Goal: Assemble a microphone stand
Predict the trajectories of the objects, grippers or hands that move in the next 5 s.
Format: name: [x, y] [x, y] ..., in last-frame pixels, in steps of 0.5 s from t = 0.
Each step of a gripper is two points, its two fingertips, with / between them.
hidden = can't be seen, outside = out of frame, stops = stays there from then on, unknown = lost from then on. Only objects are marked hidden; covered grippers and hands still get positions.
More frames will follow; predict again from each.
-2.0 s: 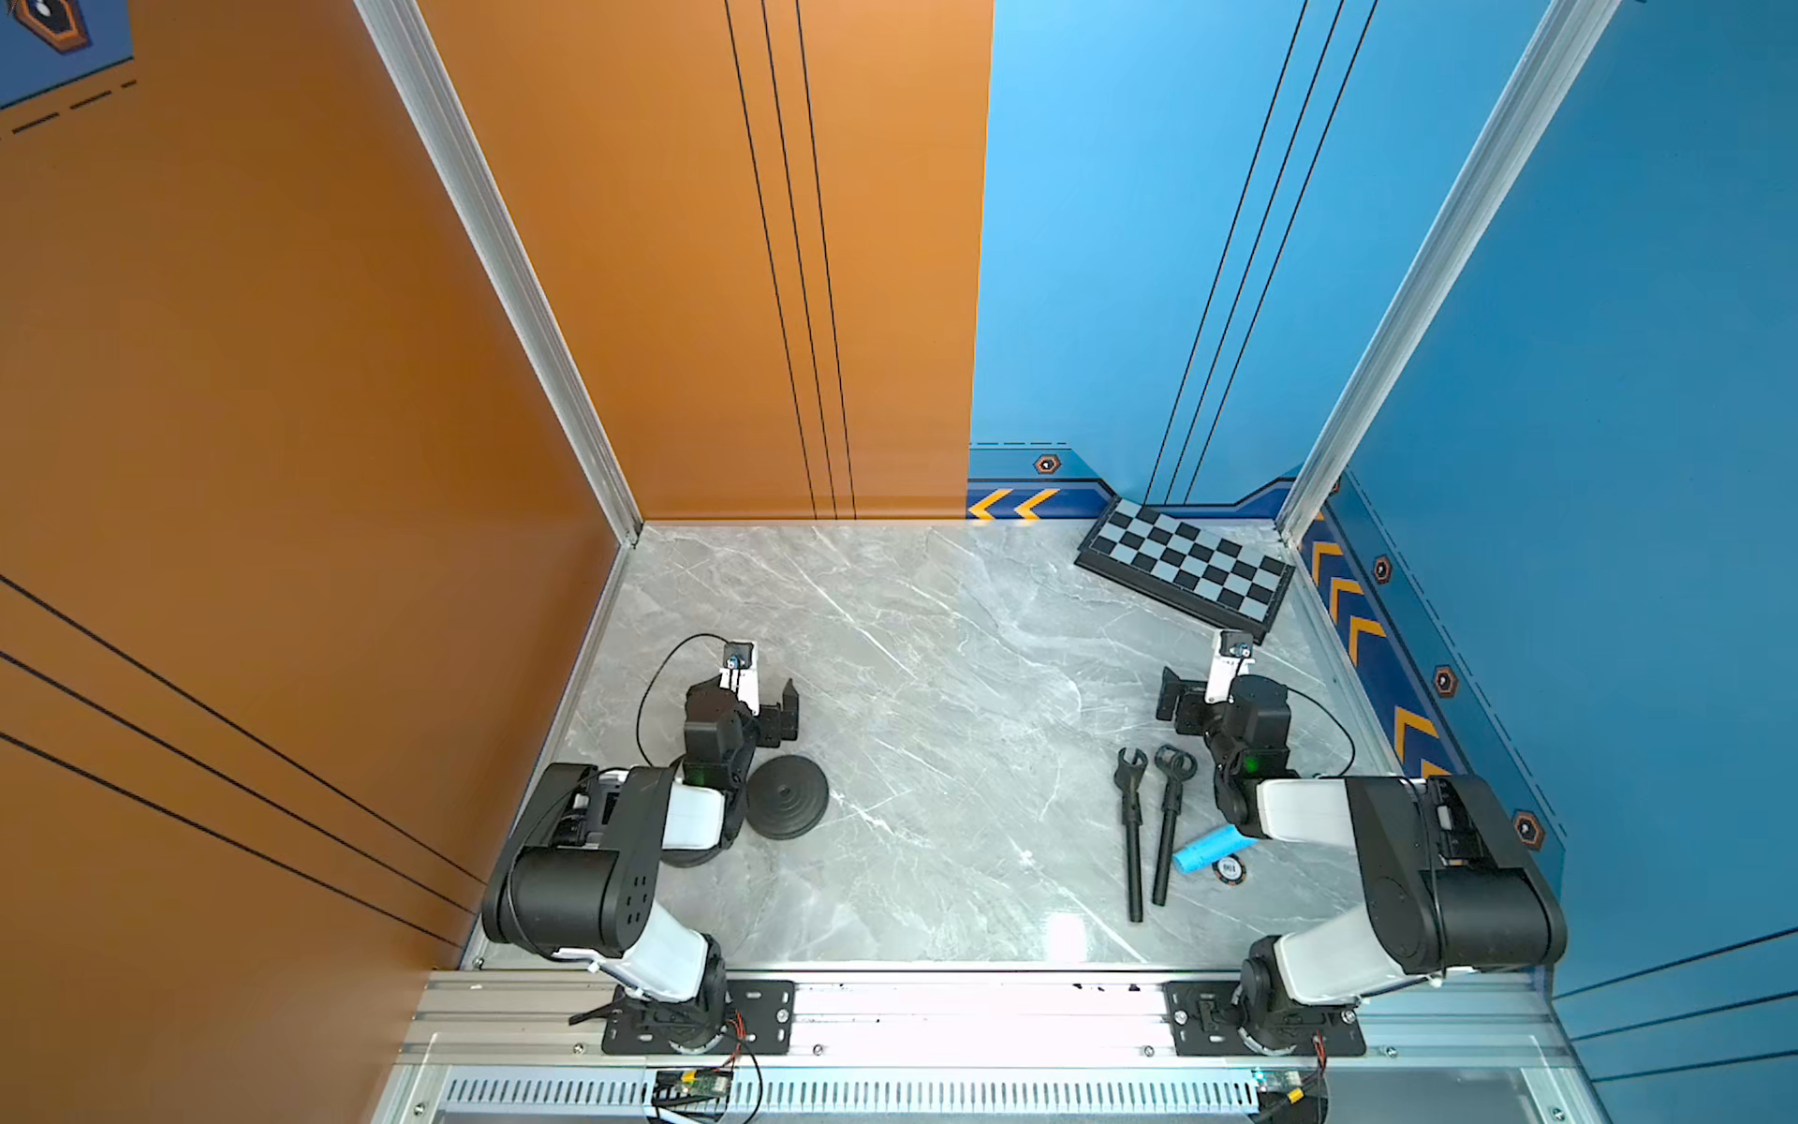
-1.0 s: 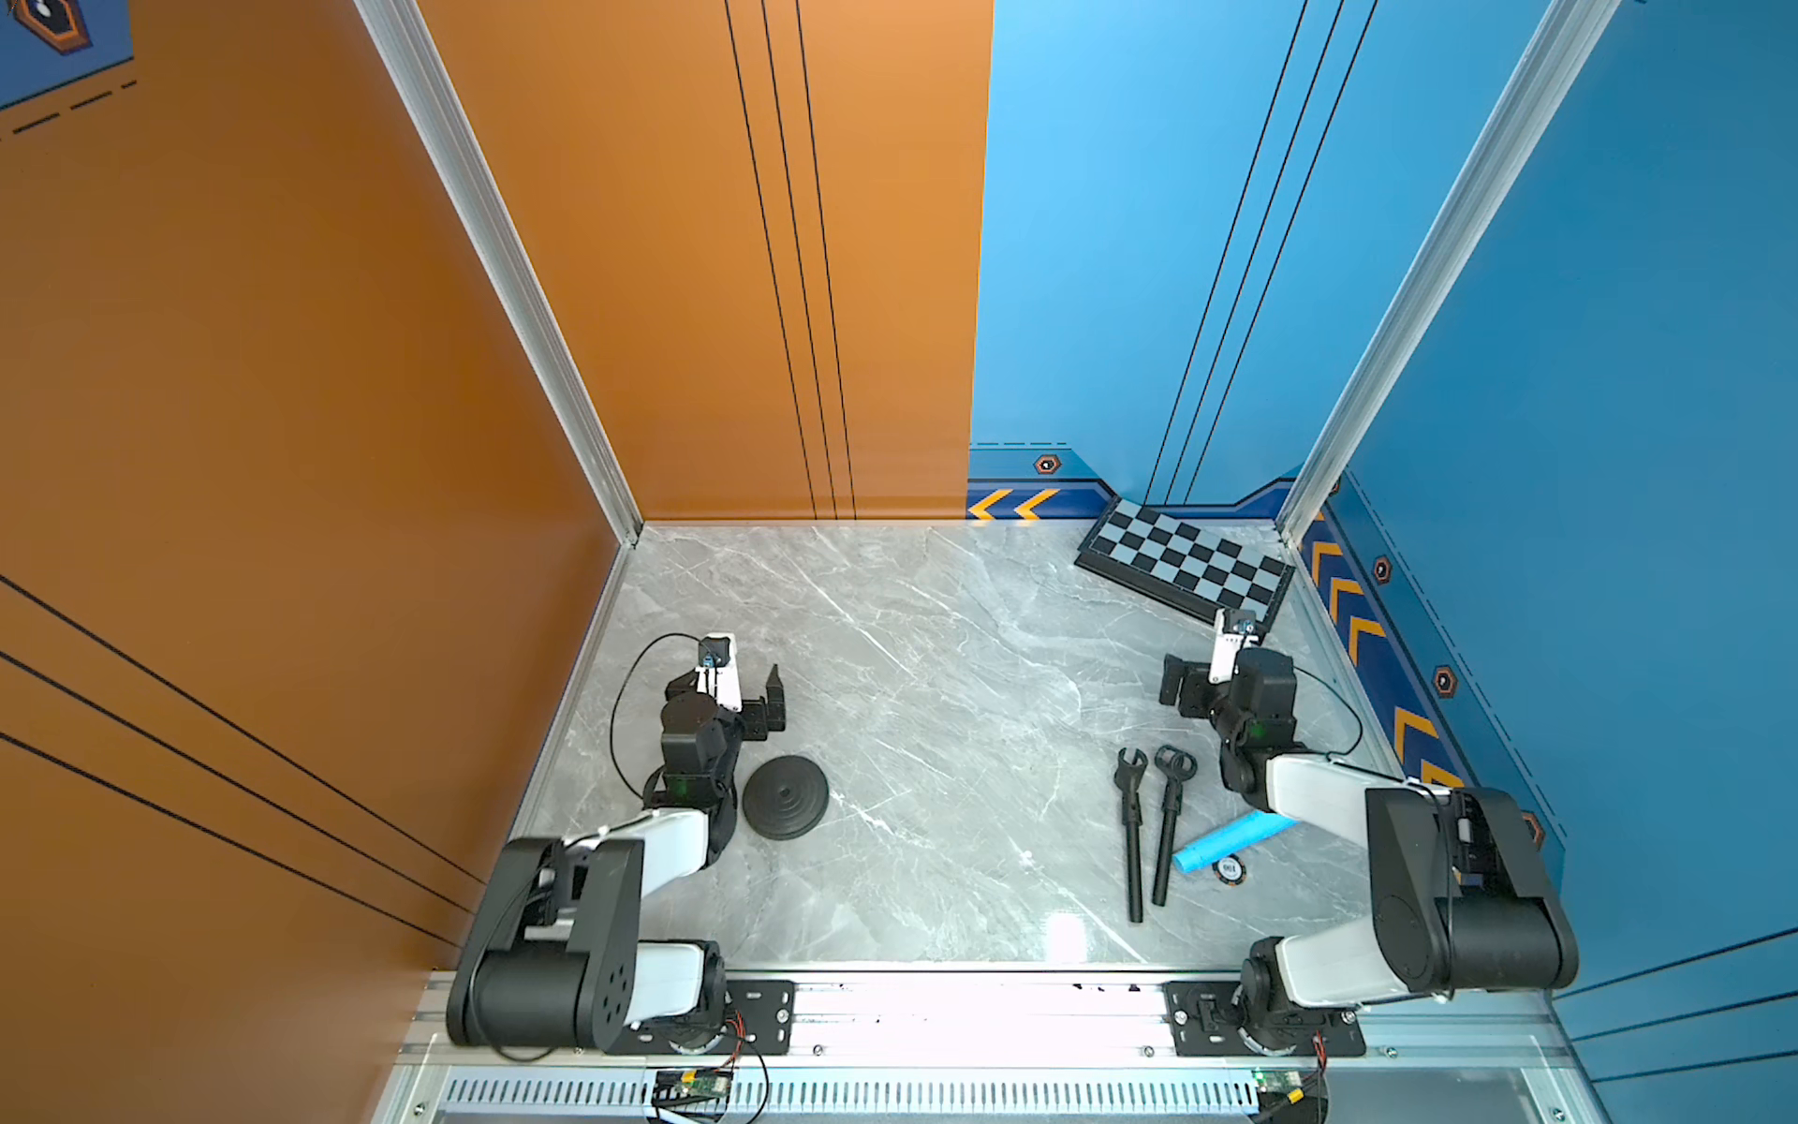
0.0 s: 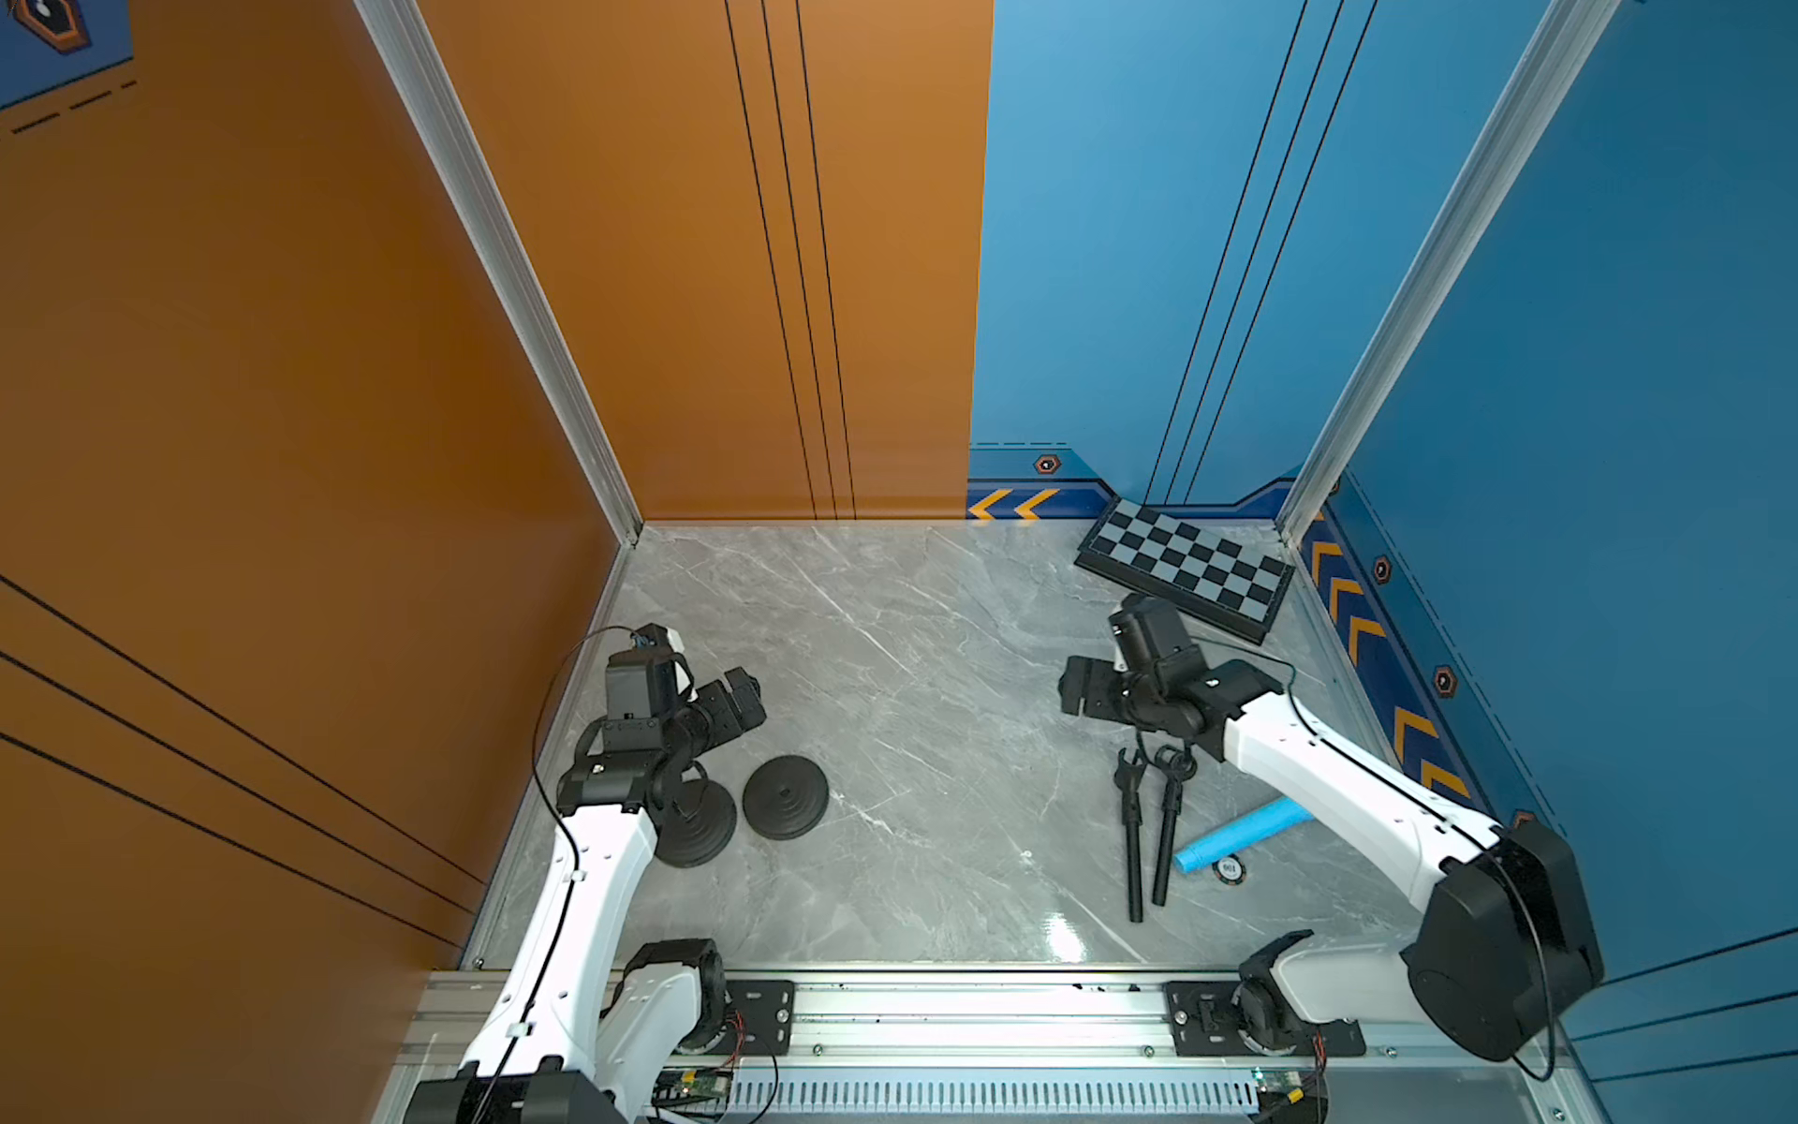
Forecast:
round black stand base: [787, 795] [785, 797] [813, 791] [861, 781] [912, 762] [964, 742] stops
black pole with microphone clip: [1132, 829] [1132, 829] [1132, 829] [1132, 829] [1132, 829] [1132, 829] [1132, 829] [1132, 828] [1130, 825] [1094, 771] [1034, 683]
robot's left gripper: [689, 715]/[755, 684] [666, 744]/[717, 696] [668, 747]/[719, 700] [699, 746]/[754, 707] [764, 731]/[830, 720] [807, 711]/[874, 730] [769, 728]/[835, 720] [809, 718]/[871, 719] [825, 706]/[886, 710] [842, 688]/[903, 695] [925, 686]/[977, 723]
robot's right gripper: [1063, 684]/[1129, 696] [810, 761]/[873, 734] [786, 781]/[846, 750] [840, 775]/[900, 751] [969, 733]/[1032, 728] [1067, 725]/[1132, 735] [1120, 783]/[1155, 792] [1114, 799]/[1147, 807] [1121, 801]/[1143, 806] [1098, 739]/[1114, 742] [1022, 636]/[1036, 634]

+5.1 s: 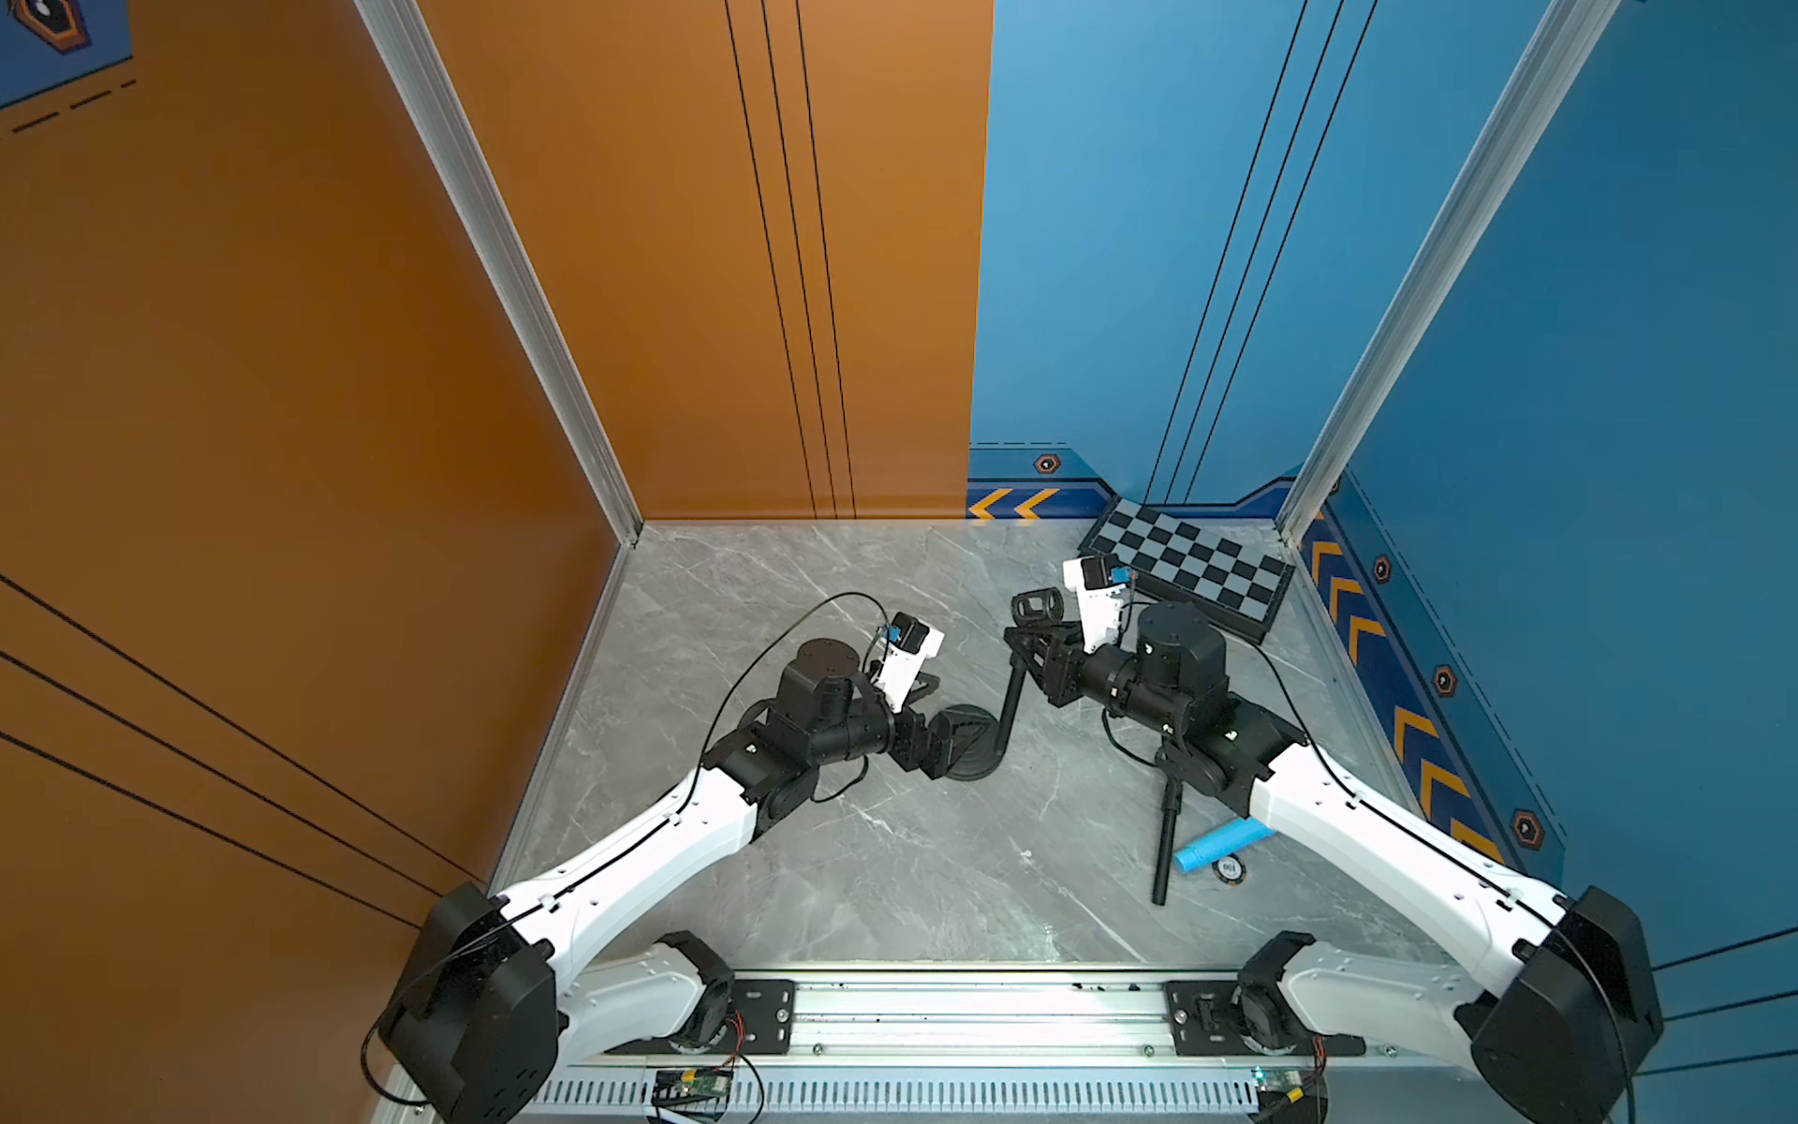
black pole with microphone clip: [1023, 666] [1004, 650] [998, 646] [995, 645] [995, 646] [993, 656] [979, 675] [975, 691] stops
robot's left gripper: [940, 684]/[989, 725] [982, 699]/[1001, 719] [991, 703]/[997, 712] [989, 703]/[996, 712] [971, 679]/[1001, 719] [939, 691]/[985, 733] [930, 708]/[972, 759] [923, 716]/[965, 766] [918, 709]/[961, 757] [930, 693]/[973, 740] [957, 697]/[992, 743]
robot's right gripper: [1007, 634]/[1019, 630] [986, 626]/[997, 620] [978, 642]/[997, 629] [979, 633]/[993, 623] [978, 628]/[987, 623] [974, 640]/[987, 631] [957, 660]/[970, 650] [962, 680]/[975, 671] stops

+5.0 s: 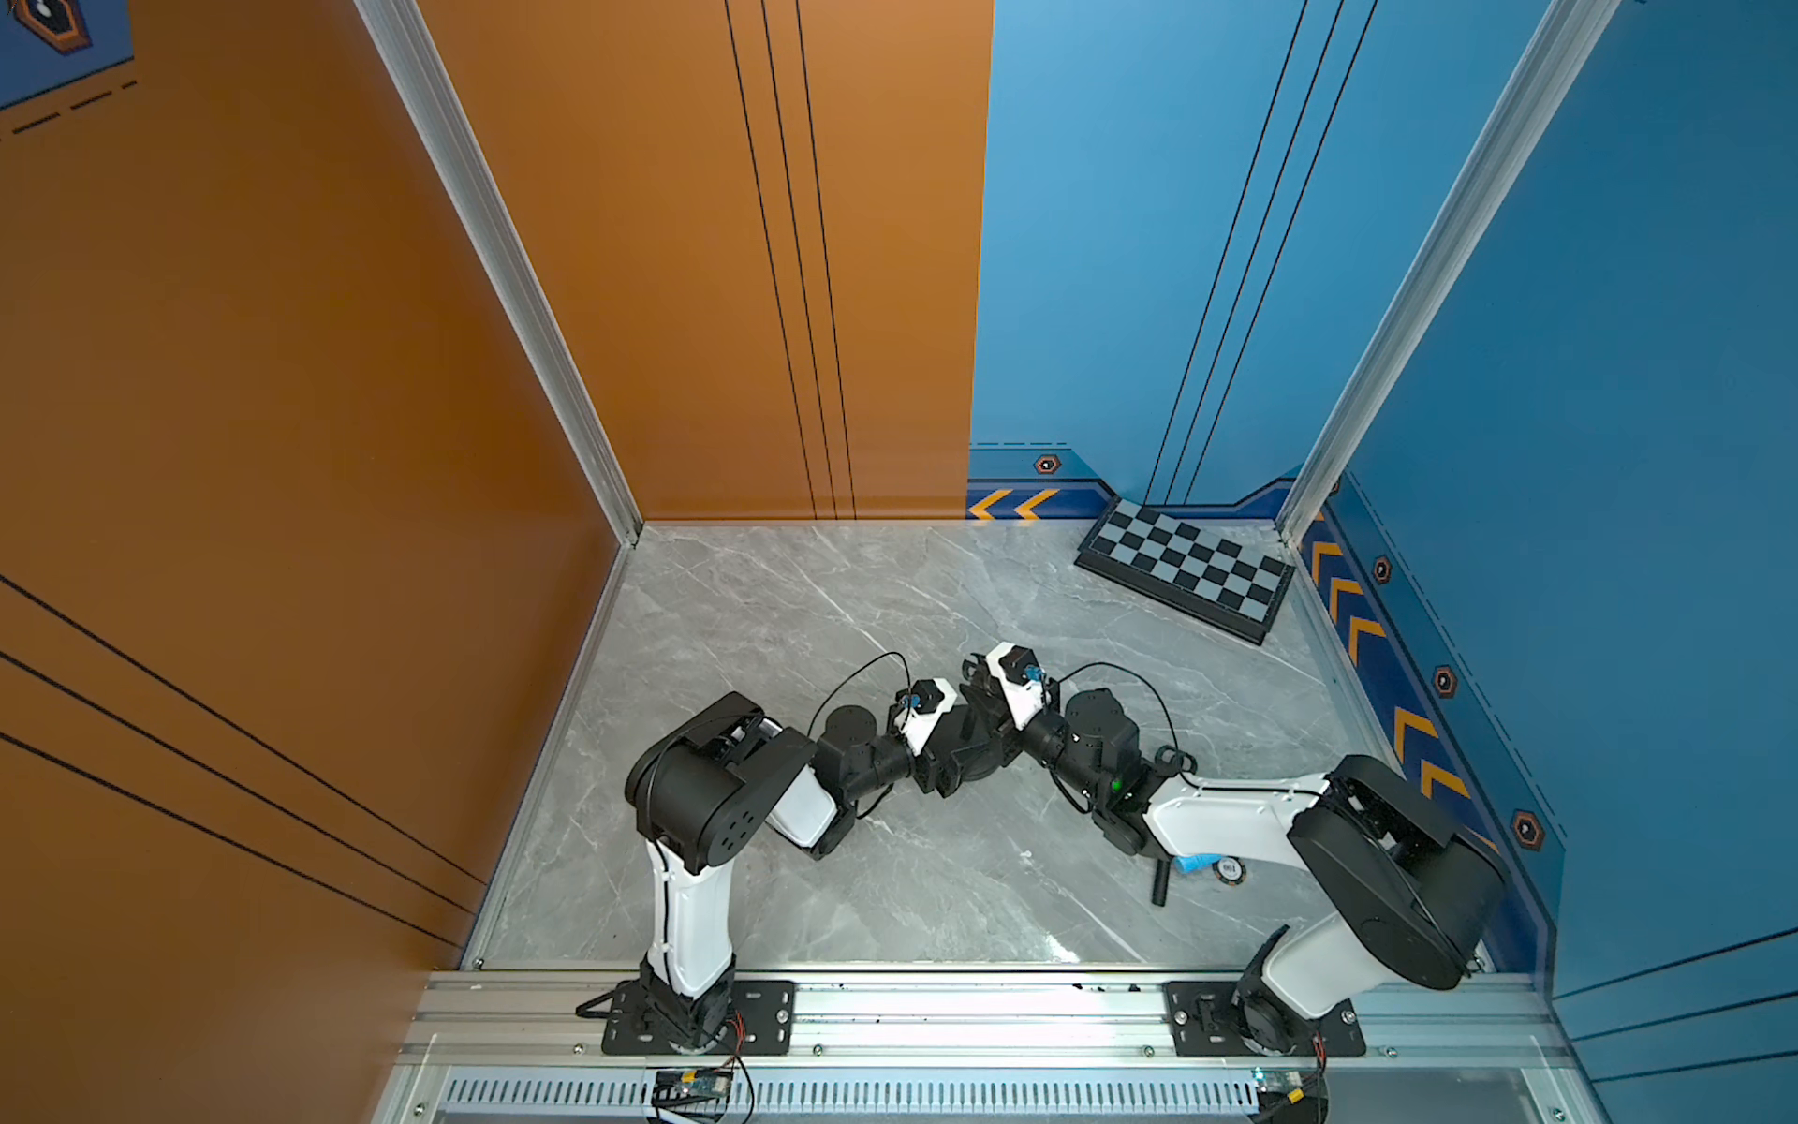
robot's right gripper: [964, 686]/[976, 676] [963, 685]/[975, 674] [956, 682]/[968, 672] [973, 726]/[995, 689] [968, 719]/[981, 685] [961, 700]/[968, 680] [953, 694]/[966, 683] [963, 693]/[981, 676] [959, 688]/[968, 670] stops

